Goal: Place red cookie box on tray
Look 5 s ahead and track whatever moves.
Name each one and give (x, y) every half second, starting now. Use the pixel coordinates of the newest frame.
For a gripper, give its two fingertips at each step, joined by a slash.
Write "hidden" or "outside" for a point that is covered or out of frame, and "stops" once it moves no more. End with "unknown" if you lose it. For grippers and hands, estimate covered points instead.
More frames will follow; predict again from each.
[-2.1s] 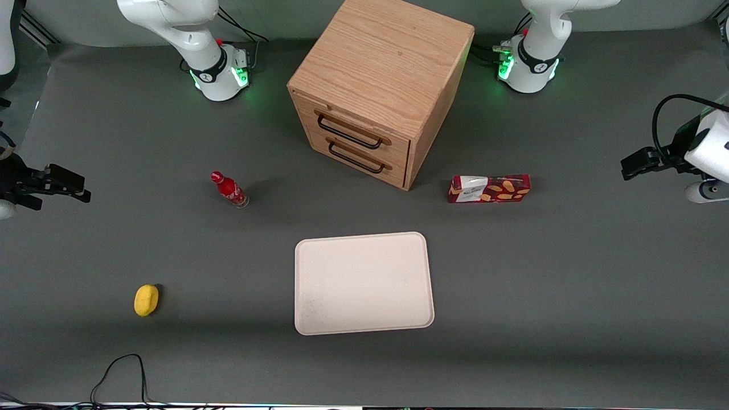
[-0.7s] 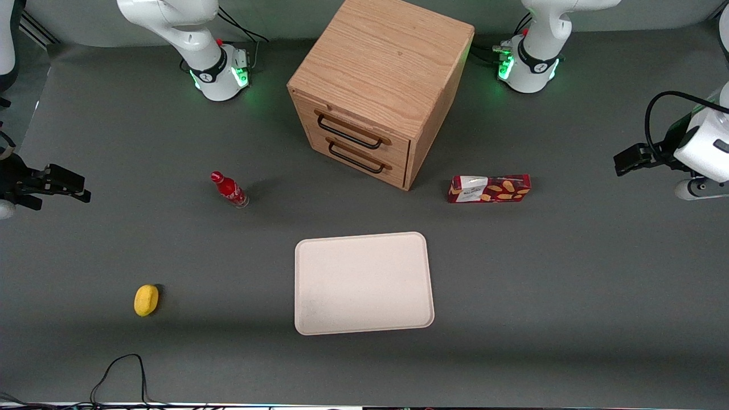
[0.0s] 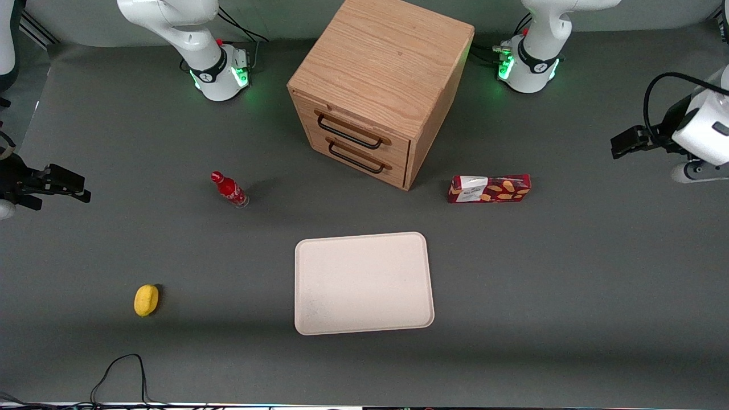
red cookie box: (490, 189) (490, 189) (490, 189) (490, 189) (490, 189) (490, 189) (490, 189) (491, 188) (493, 187) (520, 186) (555, 192)
gripper: (615, 154)/(665, 149) (573, 143)/(619, 143) (537, 122)/(572, 147) (552, 123)/(569, 159) (542, 147)/(553, 181) (509, 165)/(518, 196) (490, 168)/(499, 195) (484, 177)/(489, 192) (487, 185)/(487, 187) (518, 177)/(519, 179) (593, 182)/(595, 184)

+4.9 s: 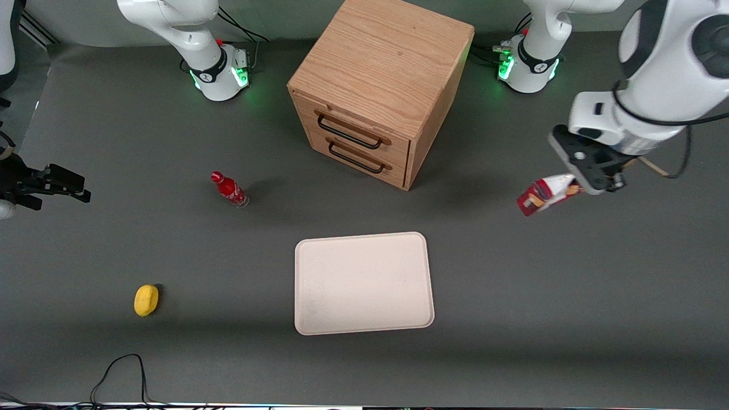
red cookie box: (565, 186) (525, 210) (486, 233) (446, 256) (409, 260) (410, 271) (416, 276) (415, 272) stops
gripper: (574, 178)/(576, 180) (628, 192)/(630, 193) (542, 217)/(545, 218) (439, 257)/(441, 257) (402, 261)/(404, 261) (410, 272)/(412, 272) (417, 280)/(419, 279) (411, 271)/(415, 270) (402, 272)/(426, 267) (400, 273)/(431, 267) (439, 261)/(477, 253)

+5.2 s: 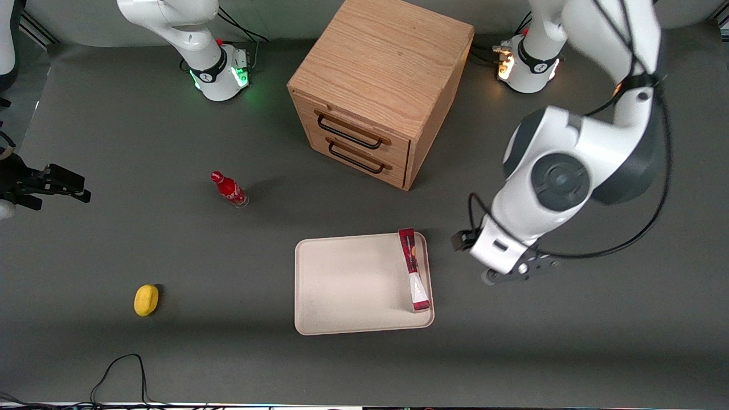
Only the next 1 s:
gripper: (463, 247)/(503, 239) (520, 192)/(561, 185) (597, 154)/(639, 147)

